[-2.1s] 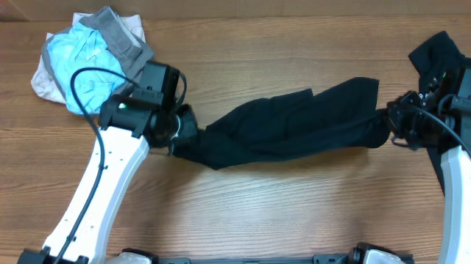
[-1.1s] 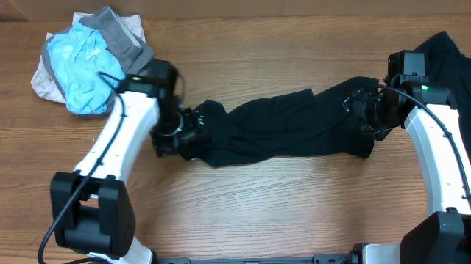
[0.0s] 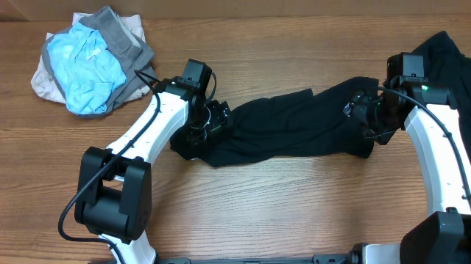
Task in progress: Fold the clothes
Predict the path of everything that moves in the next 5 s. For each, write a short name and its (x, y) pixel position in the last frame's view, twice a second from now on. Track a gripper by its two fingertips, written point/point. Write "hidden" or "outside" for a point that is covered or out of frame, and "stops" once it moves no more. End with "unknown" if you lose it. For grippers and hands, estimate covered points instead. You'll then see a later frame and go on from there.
black t-shirt: (283, 128) (283, 128) (283, 128) (283, 128) (283, 128) (283, 128) (283, 128) (282, 126) (278, 121) (269, 131) (278, 168)
robot's left gripper: (206, 139)/(230, 124) (208, 137)/(226, 125) (211, 139)/(224, 131) (214, 138)/(218, 135) (213, 139)/(217, 137) (213, 139)/(217, 137) (213, 140)/(217, 137) (214, 137)/(214, 137) (200, 107)/(200, 107) (160, 119)/(165, 117) (160, 129)/(162, 128)
robot's right gripper: (344, 113)/(366, 132) (345, 112)/(366, 131) (345, 110)/(366, 128) (346, 98)/(367, 116) (350, 94)/(368, 112) (344, 96)/(361, 114) (343, 100)/(353, 112) (351, 109)/(351, 109) (378, 78)/(378, 78) (406, 86)/(406, 86) (402, 95)/(402, 95)

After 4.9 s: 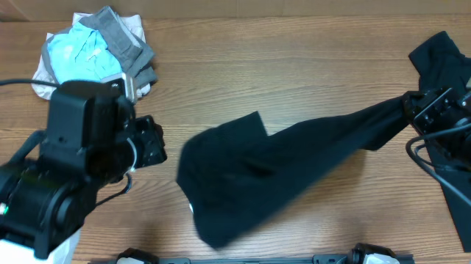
black t-shirt: (269, 166) (298, 173) (300, 172) (300, 172) (300, 172) (300, 172) (300, 172) (300, 172) (296, 164) (283, 150) (266, 137)
robot's left gripper: (156, 131)/(159, 130) (172, 148)/(213, 138) (236, 176)/(273, 180) (263, 192)/(295, 201) (270, 206)/(300, 217) (274, 212)/(298, 222) (279, 217)/(302, 228) (289, 220)/(290, 221) (268, 175)/(268, 175) (216, 78)/(217, 78) (165, 101)/(165, 101)
robot's right gripper: (404, 96)/(404, 96) (397, 92)/(397, 92) (392, 86)/(392, 86) (396, 88)/(396, 88) (397, 88)/(397, 89) (397, 88)/(398, 89) (397, 89)/(397, 89) (397, 91)/(397, 91) (399, 87)/(399, 87) (414, 72)/(414, 72) (426, 89)/(426, 89)

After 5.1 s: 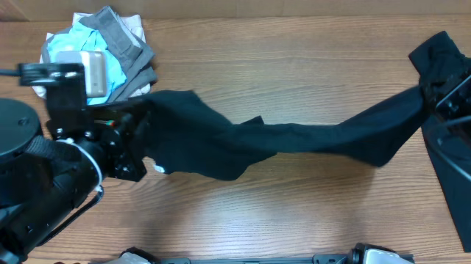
black t-shirt: (261, 133) (263, 106) (293, 33) (274, 70) (275, 93) (279, 104) (284, 115) (287, 121) (283, 122) (272, 126) (260, 133)
robot's left gripper: (149, 102)/(149, 102) outside outside (151, 67)/(151, 67) (163, 116)/(163, 116) (167, 167)/(192, 168) (199, 137)/(209, 137) (223, 139)/(223, 139) (216, 153)/(217, 153) (179, 162)/(179, 162) (170, 180)/(171, 180)
robot's right gripper: (426, 81)/(426, 81) (392, 7)/(393, 7) outside (394, 81)/(394, 81) (379, 118)/(379, 118) (396, 123)/(409, 136) (397, 113)/(418, 131) (389, 131)/(391, 132) (371, 139)/(372, 139) (361, 146)/(361, 147) (340, 132)/(344, 136)

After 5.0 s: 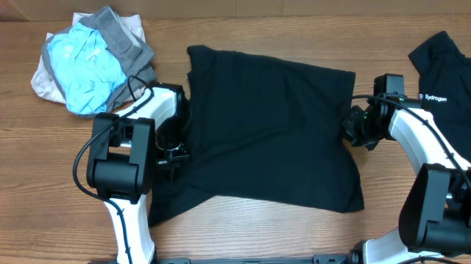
robot's left gripper: (170, 180)/(171, 180) (170, 182)/(170, 182) (170, 182)/(170, 182) (170, 182)/(170, 182) (170, 182)/(170, 182) (170, 147)/(175, 146) (186, 122)/(192, 121) (186, 124)/(189, 124) (185, 128)/(187, 127) (166, 125)/(166, 125) (152, 128)/(152, 128)
robot's right gripper: (340, 132)/(344, 136) (340, 122)/(341, 123) (337, 119)/(338, 120) (348, 113)/(349, 114) (380, 118)/(380, 119) (394, 92)/(397, 96) (350, 105)/(355, 109) (332, 148)/(334, 150) (328, 160)/(331, 162) stops

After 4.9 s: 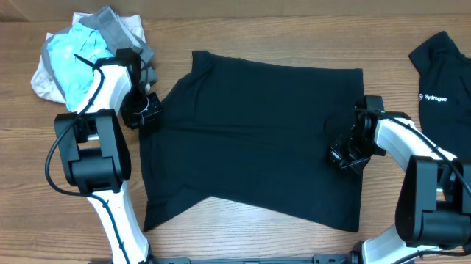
robot's left gripper: (153, 128)/(153, 127) (168, 97)/(174, 95) (196, 74)/(217, 72) (185, 71)/(204, 72) (192, 70)/(208, 72) (193, 71)/(196, 72) (156, 55)/(164, 56) (133, 47)/(163, 49) (157, 61)/(187, 58) (140, 73)/(181, 62) (129, 120)/(174, 106)
robot's right gripper: (328, 163)/(330, 165) (328, 162)/(330, 165) (327, 162)/(331, 165) (326, 162)/(330, 165) (324, 162)/(328, 165) (324, 162)/(328, 165) (324, 162)/(329, 165) (325, 162)/(329, 166) (326, 160)/(334, 167) (329, 159)/(357, 186) (336, 185)/(365, 214)

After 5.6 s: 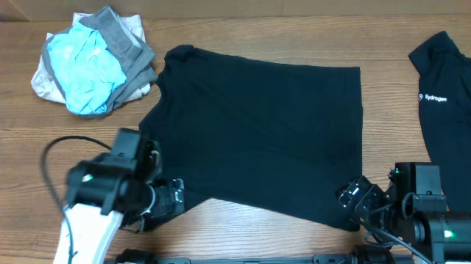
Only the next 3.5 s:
robot's left gripper: (145, 214)/(183, 203) (160, 226)/(189, 205) (176, 232)/(185, 194) (175, 229)/(175, 193) (175, 226)/(173, 191) (175, 222)/(173, 200) (175, 213)/(175, 208) (175, 213)/(175, 208)
robot's right gripper: (336, 193)/(365, 222) (333, 199)/(362, 228) (333, 195)/(362, 224) (333, 195)/(361, 224) (332, 195)/(361, 224) (334, 193)/(361, 221) (341, 176)/(364, 209) (349, 182)/(364, 216)

